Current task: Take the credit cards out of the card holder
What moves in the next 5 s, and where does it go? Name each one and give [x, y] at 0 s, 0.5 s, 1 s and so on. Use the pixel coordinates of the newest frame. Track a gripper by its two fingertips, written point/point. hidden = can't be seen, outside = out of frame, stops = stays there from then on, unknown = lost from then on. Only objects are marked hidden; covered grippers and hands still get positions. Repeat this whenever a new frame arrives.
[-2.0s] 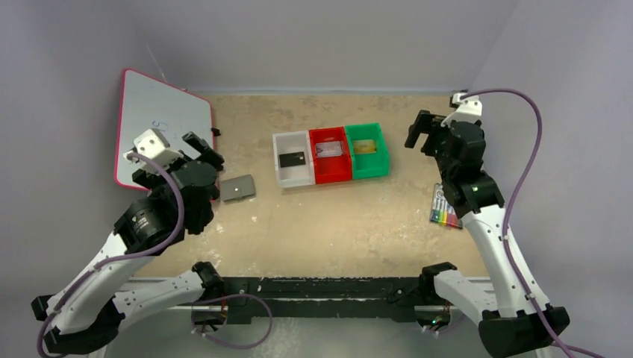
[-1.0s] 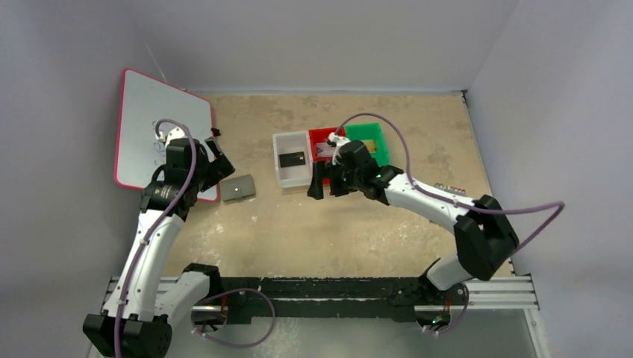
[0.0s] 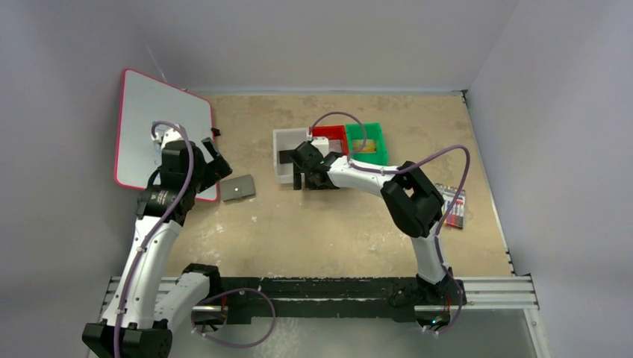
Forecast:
grey card holder: [237, 188] [237, 188] [237, 188] [237, 188] [237, 188] [246, 194] [266, 203] [285, 207] [291, 212] stops
white, red and green bin set: [330, 153] [328, 143] [330, 135] [330, 135] [330, 135] [330, 135] [331, 135] [335, 136] stops
robot's left gripper: [200, 179]/[227, 163] [205, 180]/[232, 165] [214, 182]/[240, 168] [223, 177]/[248, 167] [233, 181]/[255, 172] [243, 187]/[264, 180] [263, 194]/[283, 188] [282, 200]/[301, 195] [277, 195]/[298, 188] [258, 219]/[278, 206] [275, 234]/[287, 223]
robot's right gripper: [301, 185]/[327, 185] [299, 170]/[325, 171] [303, 162]/[328, 163] [303, 174]/[327, 172] [324, 164]/[350, 167] [365, 144]/[391, 153] [376, 145]/[401, 152] [386, 146]/[411, 154] [372, 140]/[396, 144] [295, 199]/[306, 189] [293, 207]/[298, 203]

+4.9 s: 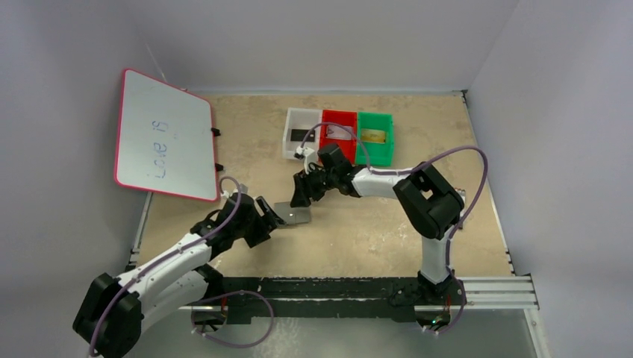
grey card holder: [293, 213] [296, 223] [301, 222] [305, 221] [305, 221] [304, 220] [304, 220] [303, 220] [300, 222] [298, 221] [296, 218]
robot's left gripper: [272, 234]/[285, 223] [284, 224]/[290, 219] [280, 207]/[292, 202] [286, 210]/[302, 210] [293, 218]/[303, 219] [290, 212]/[303, 215] [294, 211]/[305, 213] [300, 213]/[303, 213] [299, 214]/[300, 214] [295, 212]/[295, 212] [292, 208]/[292, 208]
robot's right gripper: [291, 205]/[298, 199] [305, 226]/[307, 225] [308, 215]/[313, 215] [328, 212]/[335, 215] [332, 213]/[341, 218] [324, 214]/[334, 219] [319, 213]/[328, 217] [316, 216]/[324, 219] [314, 214]/[316, 215] [313, 214]/[313, 214] [312, 211]/[312, 211]

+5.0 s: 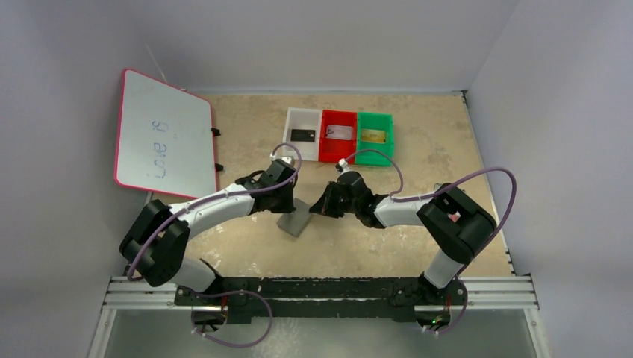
grey card holder: [296, 218] [300, 218] [300, 218] [300, 218] [300, 218] [301, 216] [307, 211] [310, 209] [305, 209] stops
robot's left gripper: [292, 208]/[293, 208] [286, 207]/[288, 207] [285, 206]/[299, 208] [284, 211]/[296, 214] [280, 207]/[288, 208] [289, 207]/[289, 207] [298, 193]/[298, 193] [294, 196]/[294, 196] [273, 206]/[273, 206] [275, 210]/[275, 210] [276, 211]/[276, 211]
robot's right gripper: [312, 211]/[312, 211] [315, 212]/[315, 212] [316, 212]/[316, 212] [316, 212]/[316, 212] [316, 212]/[316, 212] [316, 211]/[316, 211] [323, 185]/[333, 190] [321, 192]/[331, 196] [317, 197]/[323, 200] [317, 134]/[332, 136] [319, 138]/[334, 140]

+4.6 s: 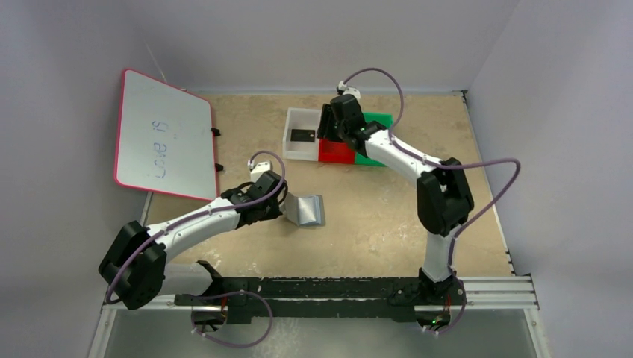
white, red and green bin set: [338, 136] [338, 136] [337, 136] [338, 141] [337, 150] stops
robot's right gripper: [318, 131]/[333, 133] [319, 138]/[334, 140] [313, 139]/[329, 140] [314, 152]/[326, 153] [308, 165]/[322, 166] [312, 186]/[326, 185] [306, 204]/[316, 205] [308, 210]/[319, 211] [302, 209]/[311, 210] [286, 222]/[293, 222] [280, 219]/[288, 218]

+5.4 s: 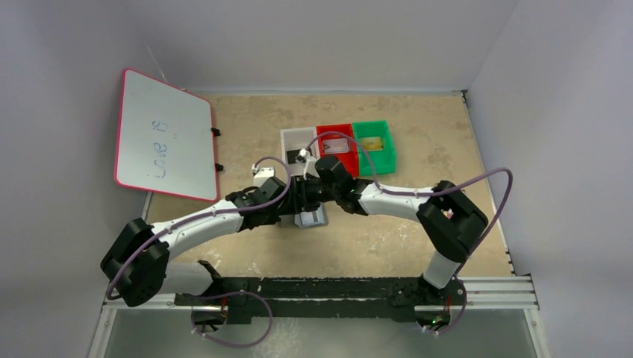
robot's left gripper: [271, 216]/[271, 216] [271, 216]/[271, 216] [271, 216]/[271, 216] [271, 216]/[271, 216] [271, 216]/[271, 216] [271, 216]/[271, 216] [271, 215]/[271, 215] [262, 206]/[274, 203] [294, 202]/[298, 201] [291, 209]/[292, 209] [288, 217]/[288, 217]
robot's right gripper: [278, 213]/[288, 212] [302, 198]/[310, 198] [318, 212]/[320, 212] [320, 217]/[320, 217] [317, 214]/[317, 214] [308, 211]/[308, 211] [292, 210]/[293, 210] [290, 213]/[291, 213] [289, 213]/[291, 213] [289, 213]/[291, 213] [300, 202]/[302, 202]

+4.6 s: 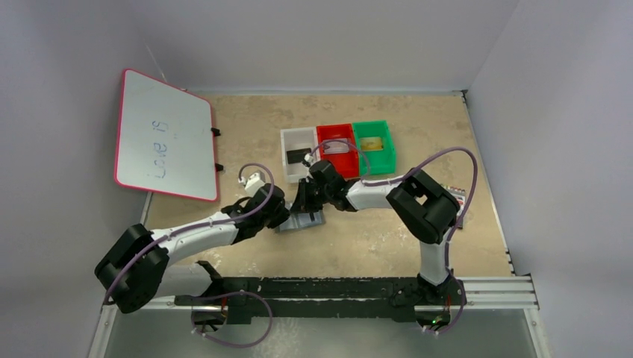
robot's right gripper: [290, 212]/[292, 212] [303, 202]/[305, 203] [309, 206]/[313, 206] [307, 207]/[311, 207] [305, 208]/[307, 208] [309, 207]/[313, 207] [310, 207]/[314, 207] [309, 207]/[310, 207] stops

